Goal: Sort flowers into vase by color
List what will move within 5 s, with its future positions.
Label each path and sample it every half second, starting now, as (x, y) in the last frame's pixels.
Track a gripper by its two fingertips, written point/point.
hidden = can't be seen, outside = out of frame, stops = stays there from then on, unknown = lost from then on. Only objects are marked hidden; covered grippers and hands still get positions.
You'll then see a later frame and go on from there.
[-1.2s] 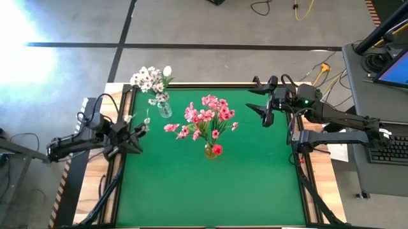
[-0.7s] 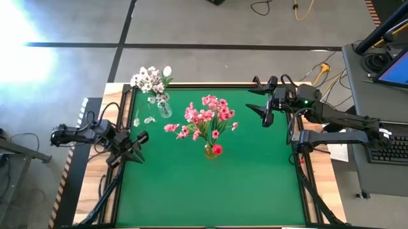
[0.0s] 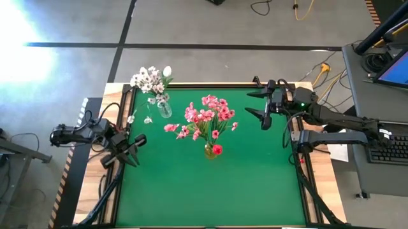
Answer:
robot's left gripper: (138, 166)/(136, 167) (142, 169)/(141, 170) (145, 170)/(143, 172) (147, 169)/(145, 170) (147, 169)/(146, 170) (151, 166)/(150, 167) stops
robot's right gripper: (244, 107)/(246, 95) (244, 107)/(246, 95) (246, 113)/(247, 101) (256, 117)/(258, 107) (262, 117)/(264, 108) (258, 123)/(259, 115) stops

